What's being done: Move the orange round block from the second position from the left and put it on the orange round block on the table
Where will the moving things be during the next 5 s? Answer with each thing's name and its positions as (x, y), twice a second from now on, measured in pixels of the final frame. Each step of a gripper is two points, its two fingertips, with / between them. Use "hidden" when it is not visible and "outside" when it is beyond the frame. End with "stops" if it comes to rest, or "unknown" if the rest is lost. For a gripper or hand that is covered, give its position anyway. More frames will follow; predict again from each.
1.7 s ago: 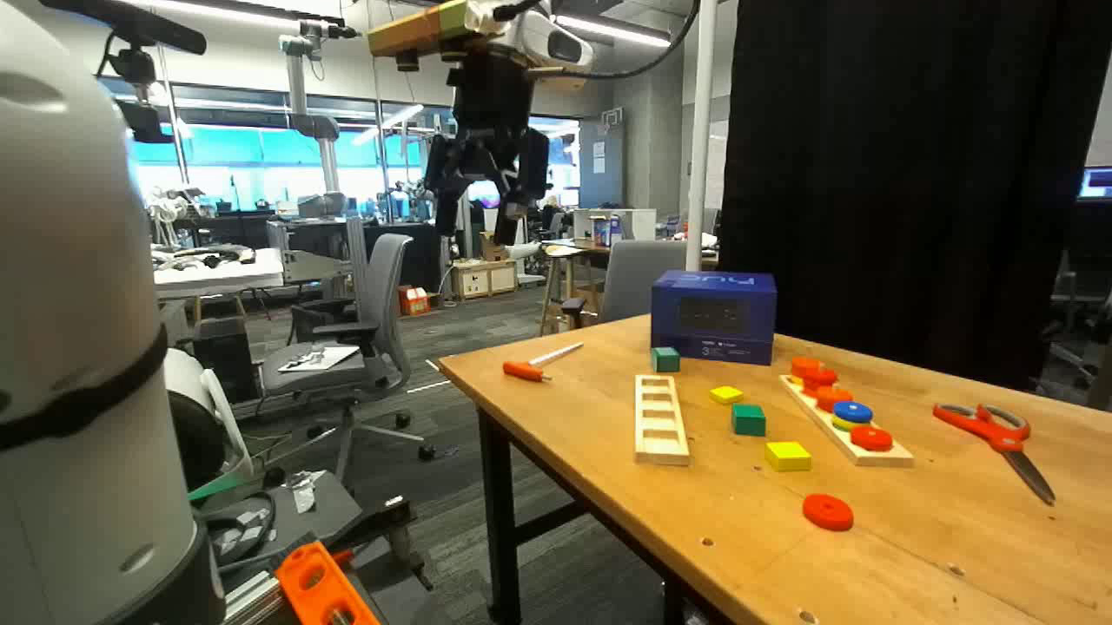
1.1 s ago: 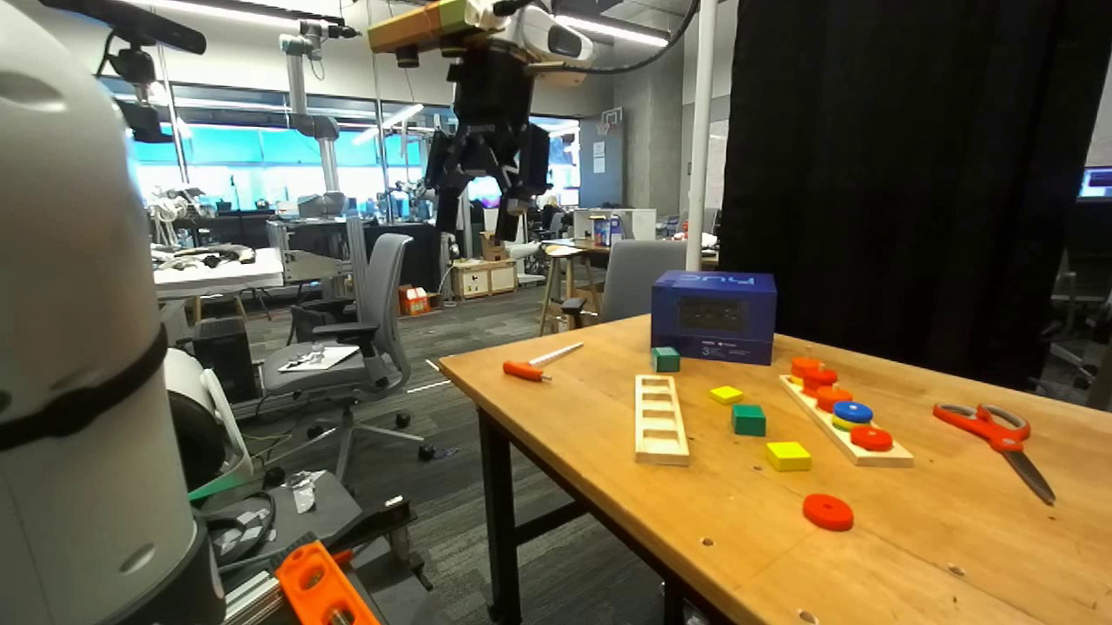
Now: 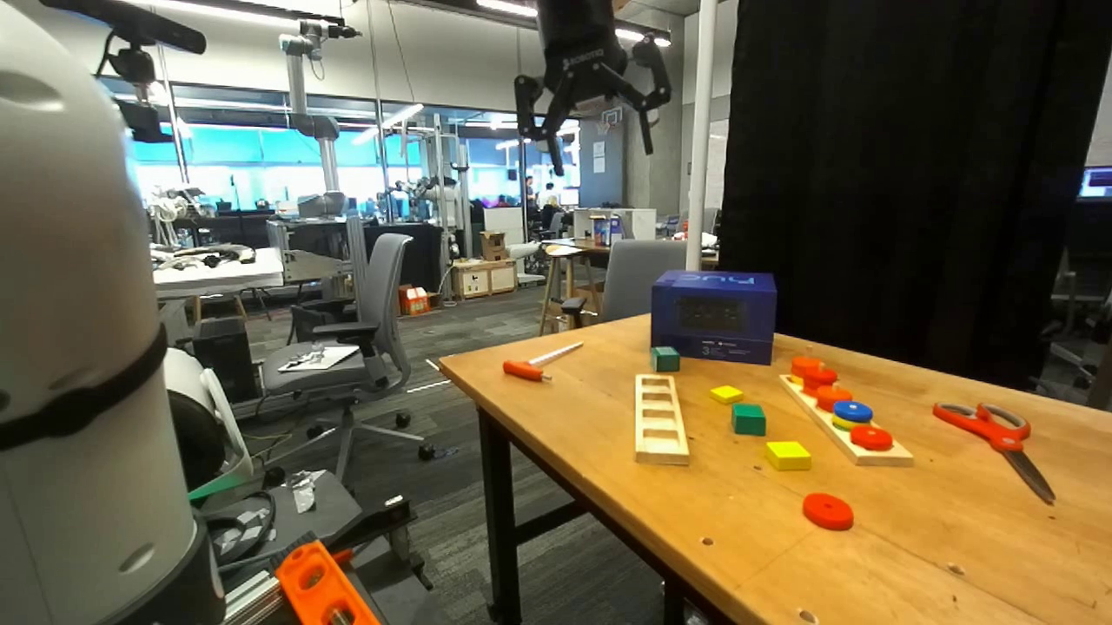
gripper: (648, 154)/(565, 175) (698, 189)/(629, 208) (720, 261)/(657, 275) (752, 314)/(692, 326) (791, 352)/(730, 362) (823, 359)/(759, 367) (839, 356)/(774, 364) (850, 363)/(785, 370) (864, 361)/(800, 368) (859, 359)/(796, 365) (843, 367)/(800, 372)

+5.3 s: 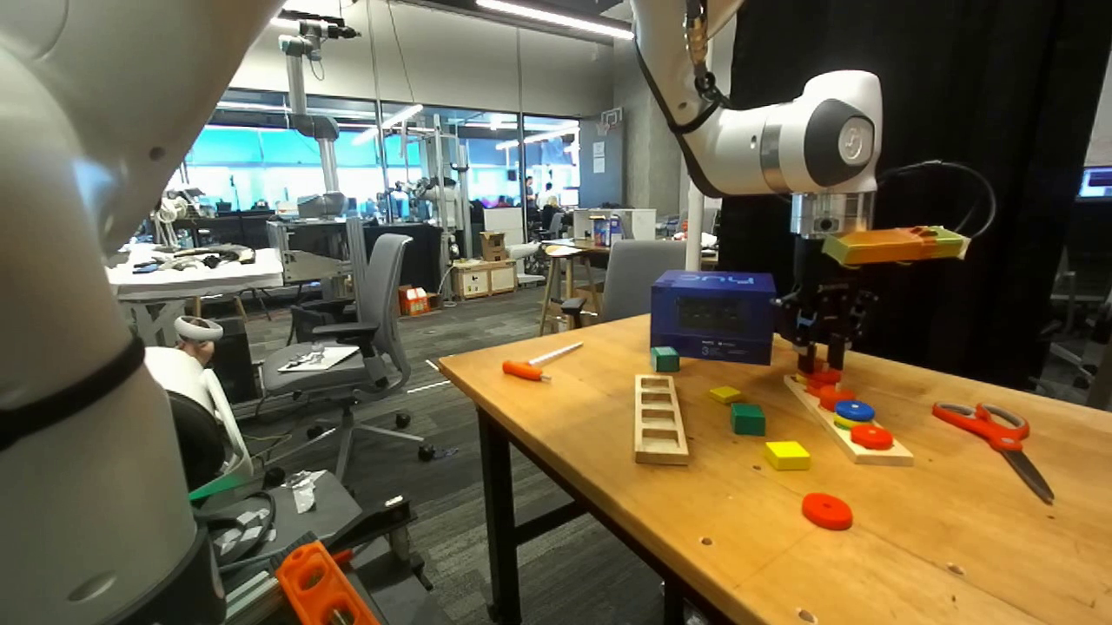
orange round block: (824, 375) (827, 375) (835, 368) (845, 358) (855, 349) (831, 417) (806, 467) (810, 474) (814, 481) (818, 488) (819, 490)
gripper: (835, 370)/(809, 372) (836, 370)/(810, 373) (843, 363)/(816, 366) (856, 340)/(828, 343) (869, 344)/(834, 344) (848, 413)/(806, 409) (826, 463)/(783, 456) (837, 474)/(793, 467) (838, 481)/(794, 474) (837, 483)/(793, 476) (856, 495)/(780, 482)

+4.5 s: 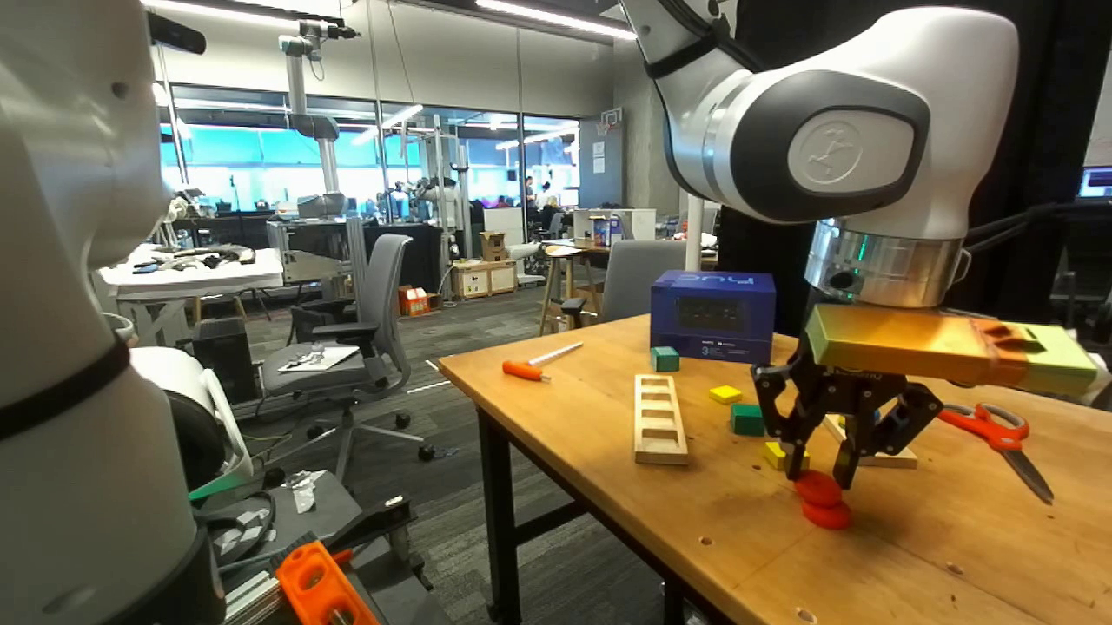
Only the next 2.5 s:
gripper: (837, 483)/(793, 476) (854, 494)/(782, 481) (873, 504)/(762, 481) (830, 479)/(708, 435) (664, 332)/(581, 280) (540, 161)/(478, 145)

